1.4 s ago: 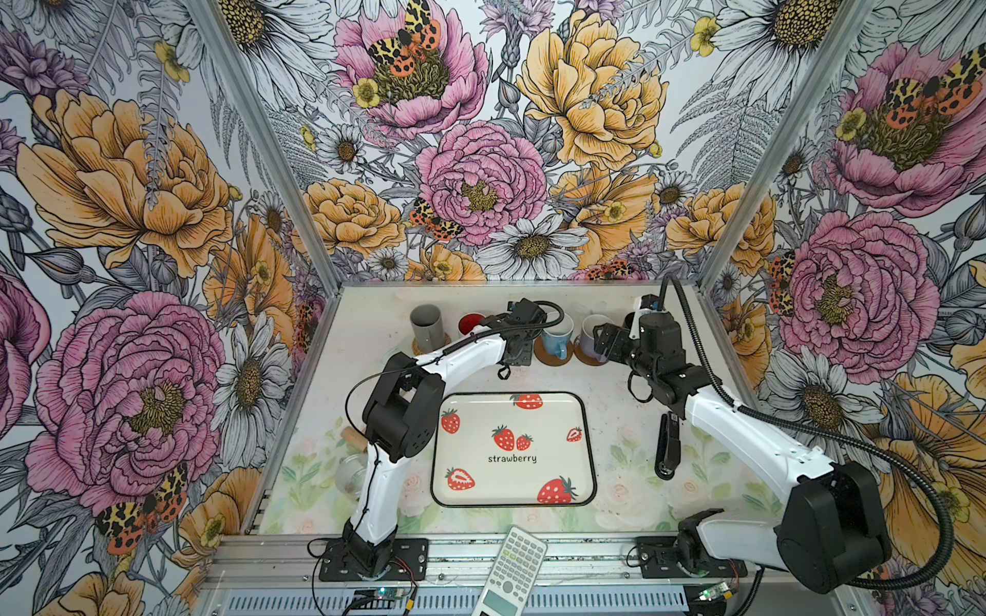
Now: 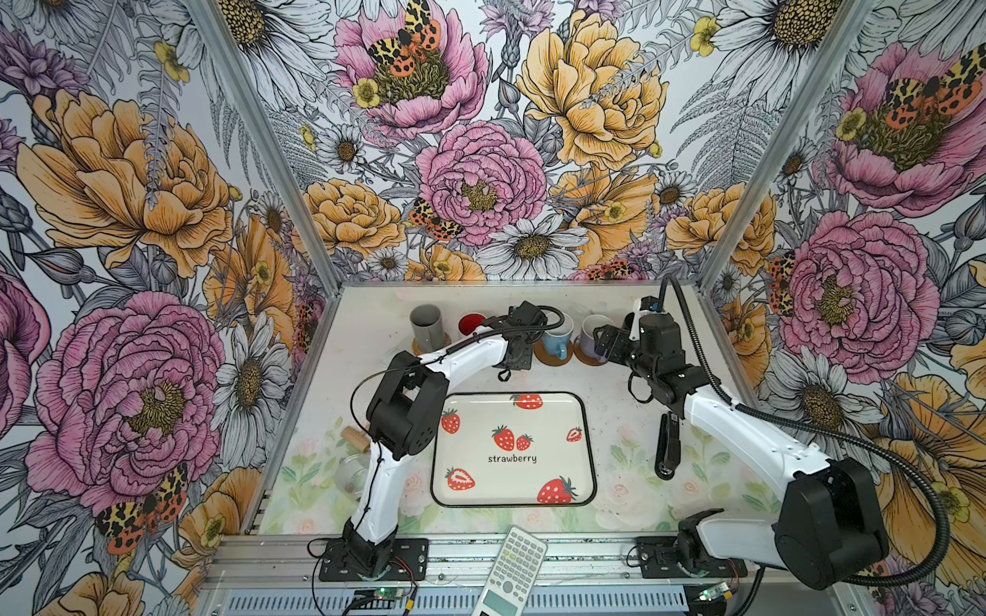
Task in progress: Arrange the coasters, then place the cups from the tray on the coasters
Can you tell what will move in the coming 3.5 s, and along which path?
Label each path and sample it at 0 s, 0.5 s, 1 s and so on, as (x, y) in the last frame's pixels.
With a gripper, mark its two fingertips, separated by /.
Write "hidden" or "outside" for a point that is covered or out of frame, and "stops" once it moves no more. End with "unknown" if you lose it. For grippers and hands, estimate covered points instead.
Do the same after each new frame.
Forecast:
robot's left gripper: (508, 358)/(513, 359) (508, 358)/(514, 359) (505, 356)/(519, 357) (497, 345)/(523, 348) (399, 324)/(444, 318) (344, 378)/(384, 363) (354, 366)/(394, 357) (369, 377)/(408, 372)
robot's right gripper: (596, 331)/(626, 340) (595, 332)/(624, 341) (596, 332)/(625, 341) (604, 334)/(634, 344) (666, 341)/(704, 358) (665, 361)/(704, 374) (659, 356)/(698, 366) (645, 358)/(684, 363)

